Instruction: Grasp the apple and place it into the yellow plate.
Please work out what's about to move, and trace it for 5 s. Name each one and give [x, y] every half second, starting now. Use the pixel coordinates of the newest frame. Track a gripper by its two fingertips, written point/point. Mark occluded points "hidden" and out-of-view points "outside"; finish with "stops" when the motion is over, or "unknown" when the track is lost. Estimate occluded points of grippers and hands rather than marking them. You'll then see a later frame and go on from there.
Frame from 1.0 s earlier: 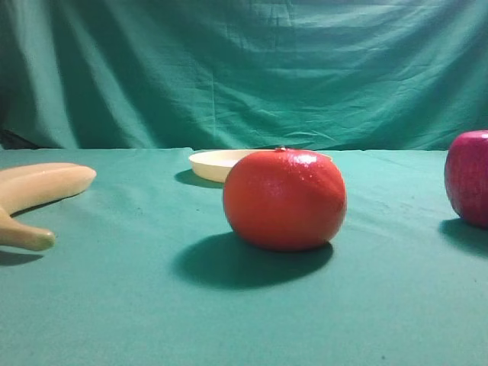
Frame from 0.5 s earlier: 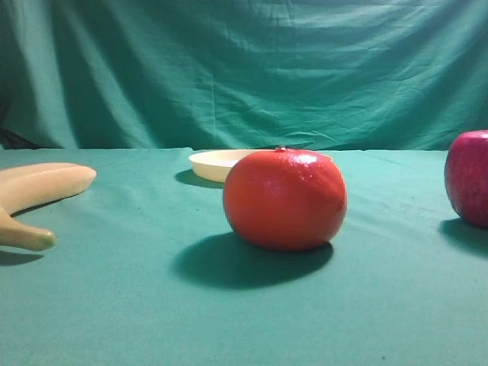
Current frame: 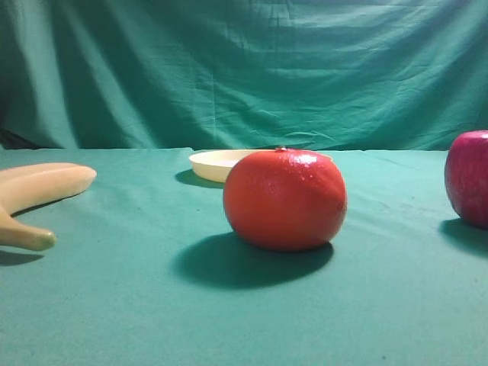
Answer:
red apple: [486, 179] [486, 179] [486, 179] [486, 179] [486, 179] [486, 179] [486, 179] [484, 168] [476, 144] [366, 28] [294, 90]
black robot gripper: outside outside outside outside outside outside [470, 141]/[486, 138] [445, 173]/[486, 169] [437, 154]/[486, 149] [329, 26]/[394, 18] [263, 93]/[322, 83]

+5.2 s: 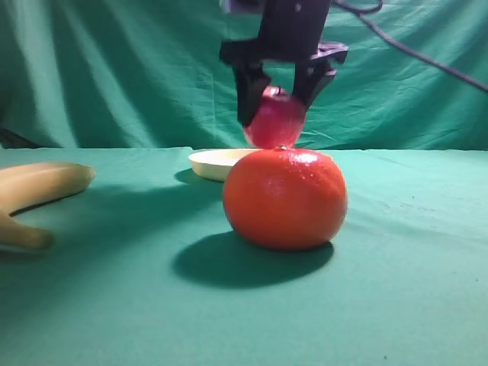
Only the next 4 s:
red apple: [274, 119] [265, 137] [253, 139] [258, 141] [260, 143] stops
black robot gripper: [245, 124]/[300, 113] [238, 142]/[293, 131] [232, 133]/[294, 124] outside outside outside outside outside outside

